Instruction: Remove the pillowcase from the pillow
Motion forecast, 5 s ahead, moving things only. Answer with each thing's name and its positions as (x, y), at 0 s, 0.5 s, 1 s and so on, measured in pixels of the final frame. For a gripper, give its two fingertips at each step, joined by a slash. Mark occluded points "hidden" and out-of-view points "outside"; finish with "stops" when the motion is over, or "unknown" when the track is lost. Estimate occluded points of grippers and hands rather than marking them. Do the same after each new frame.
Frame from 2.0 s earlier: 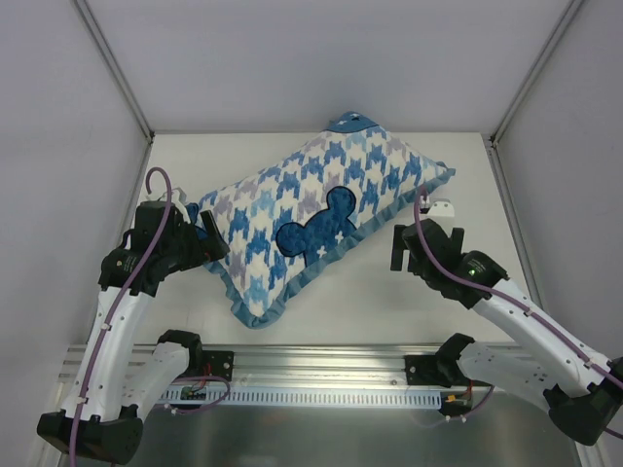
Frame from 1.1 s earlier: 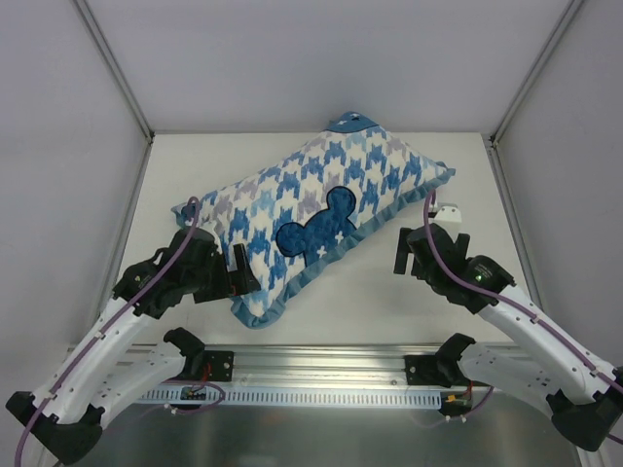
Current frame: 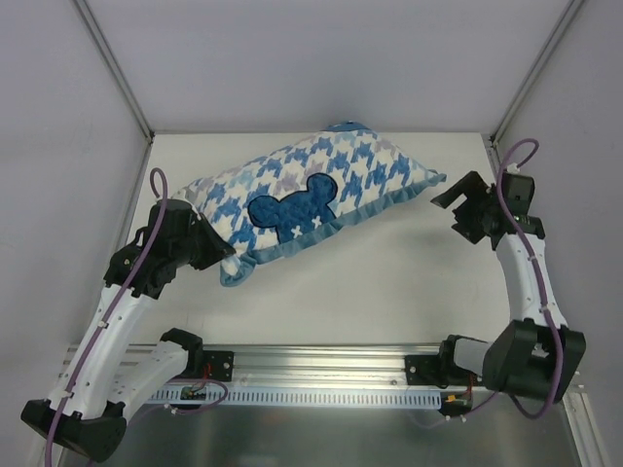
blue-trimmed patterned pillowcase: (304, 196) (304, 196) (321, 213) (321, 230) (331, 197) (331, 181) (333, 194) (348, 203) stops
white pillow: (304, 194) (304, 194) (321, 214) (321, 231) (331, 196) (331, 179) (333, 193) (348, 202) stops
robot's left gripper: (232, 250)/(233, 249) (231, 251)/(233, 250) (215, 220)/(216, 220) (195, 210)/(196, 210) (212, 175)/(246, 161) (213, 212)/(246, 200) (247, 210)/(261, 206) (300, 245)/(311, 245) (273, 246)/(303, 241) (283, 235)/(300, 230) (274, 241)/(277, 240)
robot's right gripper: (432, 200)/(452, 224) (419, 174)/(420, 178) (459, 174)/(459, 174) (493, 204)/(493, 204) (458, 147)/(490, 166) (390, 202)/(425, 208) (353, 221)/(388, 220) (374, 223)/(411, 223) (344, 239)/(379, 232) (323, 228)/(357, 219) (315, 232)/(349, 222)

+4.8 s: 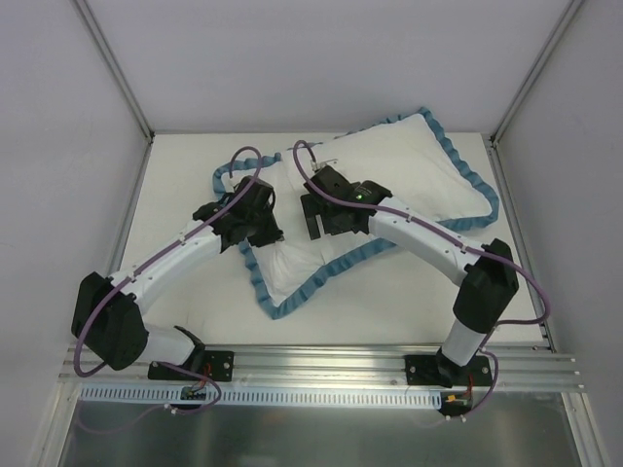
blue-trimmed patterned pillowcase: (351, 203) (350, 204) (350, 204) (347, 205) (346, 205) (346, 205) (346, 205) (349, 206) (361, 208) (374, 204) (377, 207)
white pillow: (351, 202) (350, 203) (350, 203) (348, 204) (347, 204) (347, 204) (347, 204) (356, 200) (375, 198) (389, 195) (394, 197)
robot's left gripper: (278, 238)/(282, 237) (268, 247)/(284, 240) (272, 246)/(279, 243) (260, 259)/(262, 259) (260, 263)/(261, 262) (263, 264)/(264, 264) (267, 267)/(268, 267) (277, 254)/(278, 253) (289, 253)/(290, 252) (284, 257)/(303, 246) (298, 269)/(318, 259)
robot's right gripper: (318, 230)/(351, 221) (304, 238)/(337, 227) (325, 232)/(339, 228) (328, 232)/(351, 228) (266, 240)/(296, 227) (268, 250)/(300, 238) (288, 244)/(289, 244) (309, 224)/(310, 224) (331, 219)/(332, 220) (334, 200)/(334, 200) (331, 201)/(332, 202)

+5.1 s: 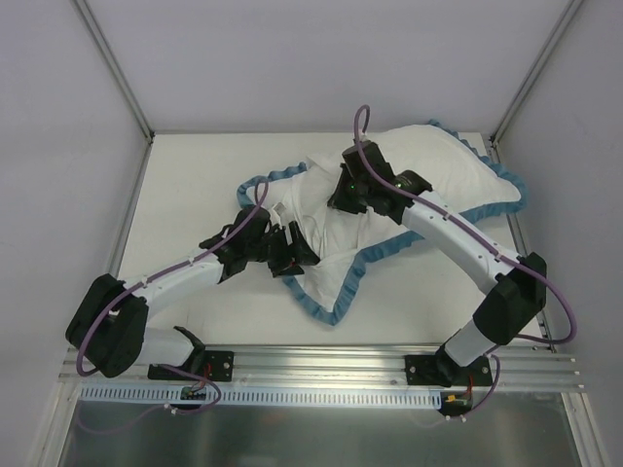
blue-trimmed patterned pillowcase: (378, 208) (378, 209) (378, 212) (385, 220) (387, 223) (388, 224) (391, 233) (394, 245) (389, 234) (381, 235) (379, 236)
white pillow: (395, 197) (395, 197) (396, 203) (398, 209) (399, 211) (397, 212) (397, 222) (398, 234) (397, 223) (390, 223) (388, 224)
robot's left gripper: (305, 271)/(321, 263) (331, 280)/(332, 280) (307, 285)/(321, 280) (288, 240)/(310, 230) (297, 236)/(314, 230) (291, 226)/(292, 225) (274, 228)/(275, 227) (247, 220)/(270, 205) (275, 251)/(302, 237) (278, 249)/(302, 230) (295, 242)/(316, 224)
robot's right gripper: (331, 202)/(332, 202) (327, 198)/(328, 198) (343, 211)/(343, 212) (352, 229)/(352, 229) (349, 233)/(349, 233) (384, 233)/(385, 233) (395, 261)/(395, 261) (382, 264)/(382, 264) (342, 239)/(343, 239) (333, 242)/(333, 242) (329, 244)/(329, 244)

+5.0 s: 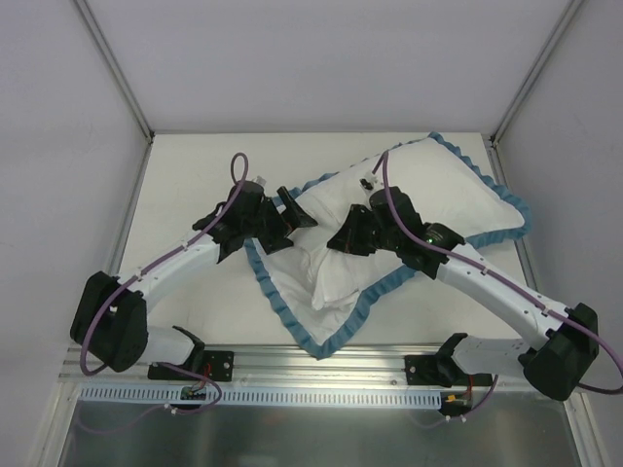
blue-trimmed patterned pillowcase: (379, 235) (379, 236) (379, 236) (375, 233) (394, 240) (386, 252) (386, 253) (385, 253) (387, 248) (380, 239) (386, 238)
white pillow: (388, 224) (386, 228) (386, 229) (372, 231) (359, 234) (347, 248) (346, 249) (345, 247) (341, 239) (332, 239) (350, 246)
robot's left gripper: (293, 242)/(316, 222) (297, 235)/(298, 234) (297, 236)/(298, 235) (278, 227)/(279, 226) (249, 204)/(250, 203) (242, 218)/(243, 217) (240, 218)/(240, 217) (239, 217)/(240, 216) (231, 198)/(232, 197) (225, 214)/(225, 213) (258, 244)/(259, 243)
robot's right gripper: (329, 244)/(329, 244) (327, 224)/(350, 221) (334, 219)/(354, 211) (387, 206)/(387, 206) (411, 196)/(411, 196) (370, 220)/(407, 219) (311, 299)/(346, 284) (313, 298)/(316, 297) (387, 273)/(387, 273) (368, 288)/(403, 283) (317, 197)/(357, 186)

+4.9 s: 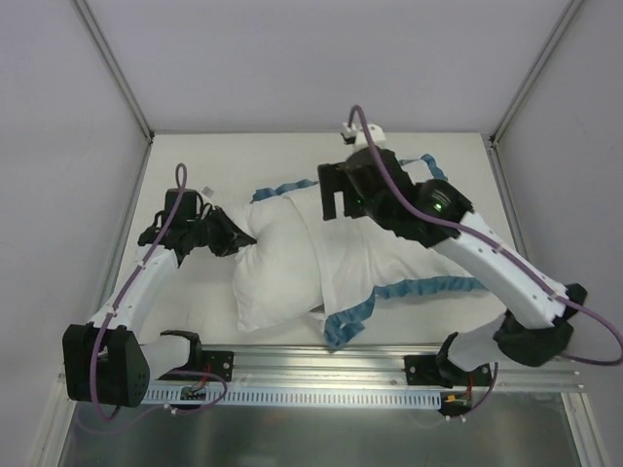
blue-trimmed patterned pillowcase: (385, 238) (394, 239) (399, 244) (401, 253) (385, 260) (357, 259) (327, 254) (321, 253) (325, 248) (336, 250) (341, 252)
white pillow: (349, 245) (361, 248) (360, 249) (348, 247) (326, 248) (303, 247) (277, 243) (274, 242) (269, 240) (267, 242) (262, 242)
robot's left gripper: (255, 242)/(256, 241) (265, 251)/(266, 250) (258, 237)/(259, 236) (245, 226)/(246, 225) (226, 212)/(227, 211) (208, 213)/(209, 211) (172, 209)/(173, 207) (172, 209)/(173, 208) (163, 207)/(164, 205) (155, 207)/(155, 206) (154, 200)/(154, 198)
robot's right gripper: (324, 200)/(365, 190) (287, 205)/(318, 191) (326, 201)/(326, 201) (386, 196)/(386, 196) (385, 195)/(404, 197) (414, 229)/(452, 233) (410, 291)/(444, 299) (389, 300)/(411, 304) (420, 286)/(421, 287) (471, 254)/(473, 255) (451, 251)/(475, 275)

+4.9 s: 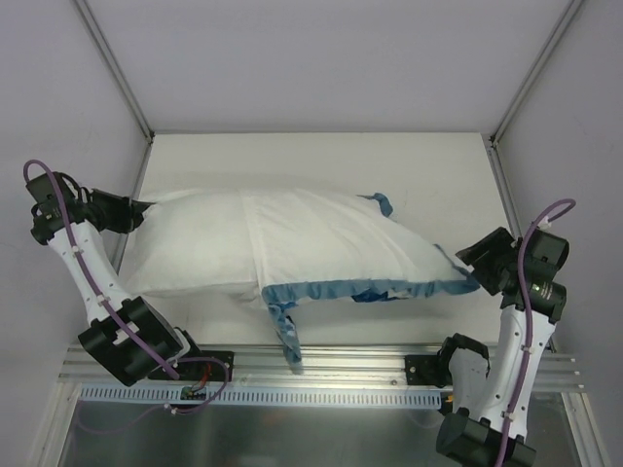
blue-trimmed patterned pillowcase: (344, 250) (334, 258) (331, 261) (335, 259) (359, 251) (360, 257) (344, 255) (339, 253) (340, 253) (364, 244) (355, 246)
white pillow: (262, 243) (263, 240) (264, 239) (269, 239) (286, 235) (267, 237) (250, 236) (248, 237) (248, 237) (256, 237) (245, 233)
robot's left gripper: (154, 205)/(154, 203) (172, 190)/(173, 189) (177, 190)/(178, 189) (179, 193)/(179, 191) (180, 201)/(180, 200) (157, 198)/(157, 197) (146, 199)/(146, 197) (154, 201)/(155, 200) (154, 202)/(155, 201) (158, 206)/(158, 204) (136, 192)/(136, 191)
robot's right gripper: (459, 254)/(473, 271) (427, 230)/(455, 250) (389, 195)/(411, 217) (386, 208)/(386, 208) (446, 196)/(446, 196) (485, 215)/(485, 215) (472, 194)/(492, 218) (412, 265)/(438, 283) (397, 290)/(403, 292) (485, 251)/(485, 251) (528, 223)/(528, 223)

